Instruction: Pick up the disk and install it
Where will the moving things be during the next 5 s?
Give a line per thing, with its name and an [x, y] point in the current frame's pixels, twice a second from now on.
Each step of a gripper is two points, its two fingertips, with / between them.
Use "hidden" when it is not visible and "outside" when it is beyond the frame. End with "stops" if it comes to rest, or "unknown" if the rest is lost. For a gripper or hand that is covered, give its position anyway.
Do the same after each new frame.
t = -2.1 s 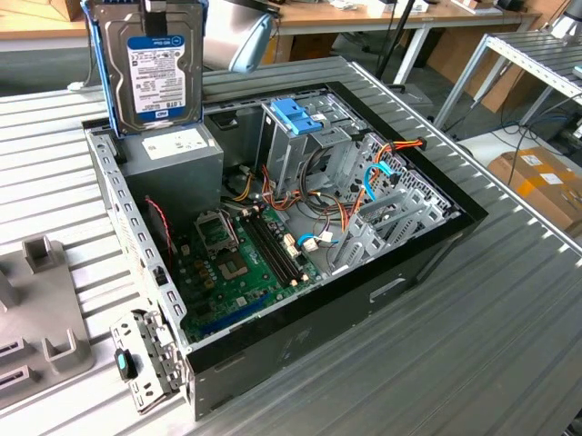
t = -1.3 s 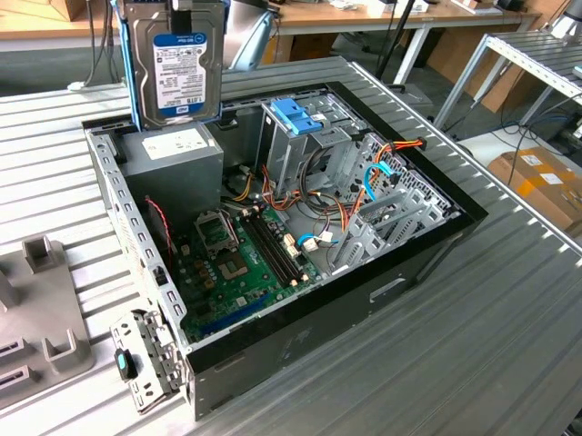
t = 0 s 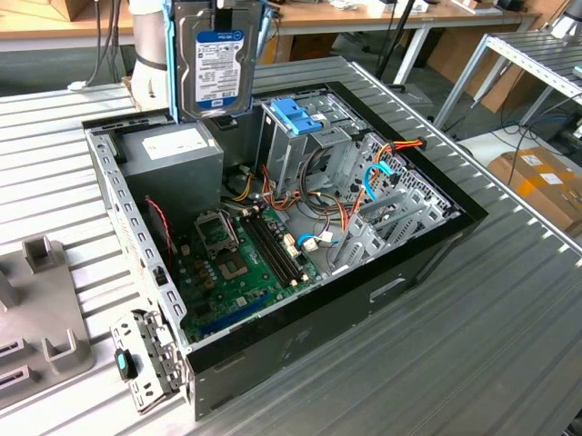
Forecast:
hard disk in blue caddy: [215, 57] [231, 55] [248, 54] [264, 52] [280, 51] [300, 48] [315, 47] [326, 47] [331, 51] [336, 55] [340, 59]
gripper: [214, 20]/[224, 30] [232, 19]/[241, 29] [250, 18]/[260, 27] [265, 17]/[276, 26] [283, 16]/[294, 25] [301, 15]/[311, 23] [323, 14]/[333, 22] [330, 14]/[341, 22] [336, 18]/[347, 26] [344, 24]/[355, 33] [352, 30]/[363, 39]

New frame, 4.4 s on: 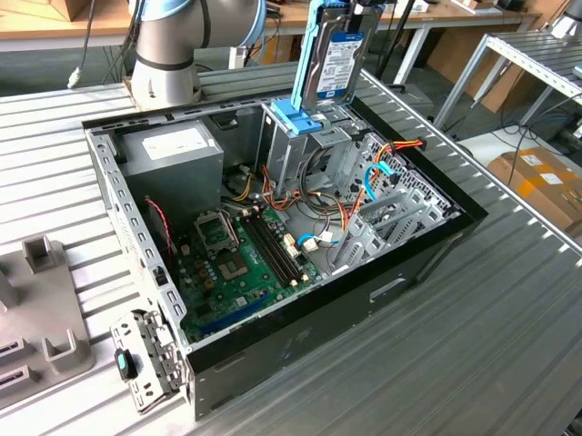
hard disk in blue caddy: [335, 54] [339, 59] [344, 63] [348, 67] [351, 66] [353, 63] [359, 67] [366, 73] [374, 81] [381, 88] [388, 95]
gripper: [342, 23]/[354, 31] [350, 29]/[362, 38] [356, 33]/[368, 43] [356, 33]/[368, 42] [358, 29]/[370, 38] [359, 26]/[371, 35] [367, 32]/[379, 41] [375, 38]/[389, 48] [384, 44]/[397, 54] [394, 52]/[408, 62] [402, 57]/[417, 68]

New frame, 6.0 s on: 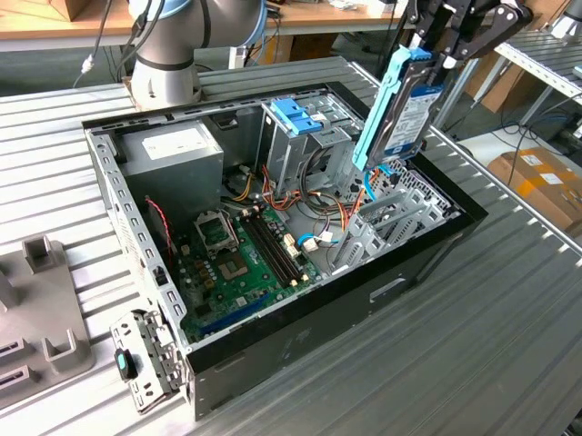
hard disk in blue caddy: [402, 109] [414, 120] [422, 126] [426, 131] [429, 133] [427, 139] [425, 145] [422, 152] [419, 159] stops
gripper: [420, 71]/[435, 83] [431, 79]/[447, 91] [440, 86]/[456, 98] [447, 91]/[464, 104] [448, 93]/[465, 105] [444, 99]/[461, 112] [444, 108]/[461, 121] [441, 113]/[458, 126] [437, 120]/[454, 133] stops

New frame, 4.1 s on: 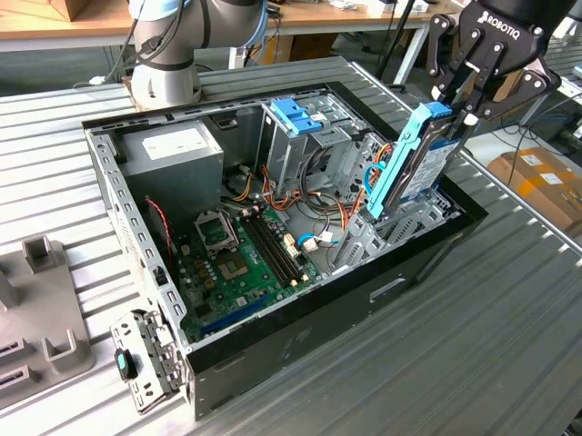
hard disk in blue caddy: [418, 159] [417, 160] [416, 161] [415, 162] [415, 163] [414, 163] [413, 163] [411, 163] [409, 166] [406, 171] [403, 177]
gripper: [437, 121]/[453, 134] [436, 121]/[452, 135] [435, 123]/[451, 137] [434, 124]/[450, 137] [433, 124]/[449, 138] [432, 124]/[448, 138] [430, 125]/[447, 138] [429, 124]/[445, 138] [428, 125]/[444, 138] [425, 130]/[441, 143] [421, 137]/[437, 150]

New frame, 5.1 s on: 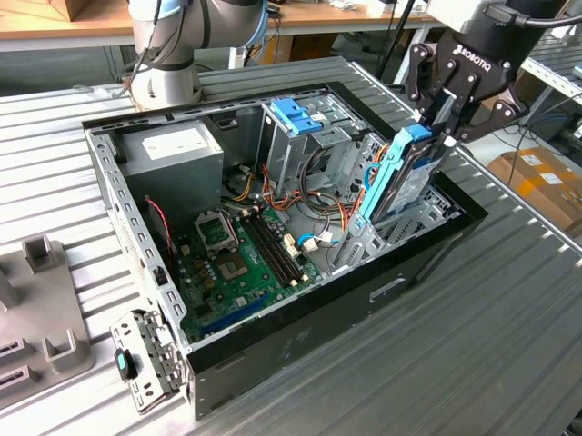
hard disk in blue caddy: [402, 178] [398, 183] [394, 190] [391, 196] [388, 201] [383, 209] [380, 213] [376, 220] [369, 233] stops
gripper: [420, 138]/[436, 151] [416, 146]/[431, 159] [413, 153]/[428, 165] [409, 159]/[423, 172] [406, 166]/[420, 178] [400, 176]/[413, 188] [397, 180]/[410, 193] [397, 180]/[410, 193] [395, 179]/[412, 194] stops

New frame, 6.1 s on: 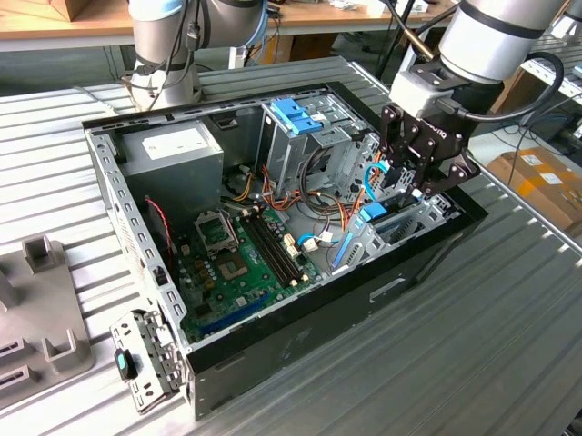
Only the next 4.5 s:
gripper: [391, 183]/[407, 199] [391, 183]/[407, 199] [391, 182]/[408, 198] [393, 179]/[410, 195] [393, 178]/[410, 194] [393, 178]/[410, 194] [390, 175]/[407, 191] [385, 170]/[401, 185] [388, 168]/[404, 183] [389, 167]/[405, 182]

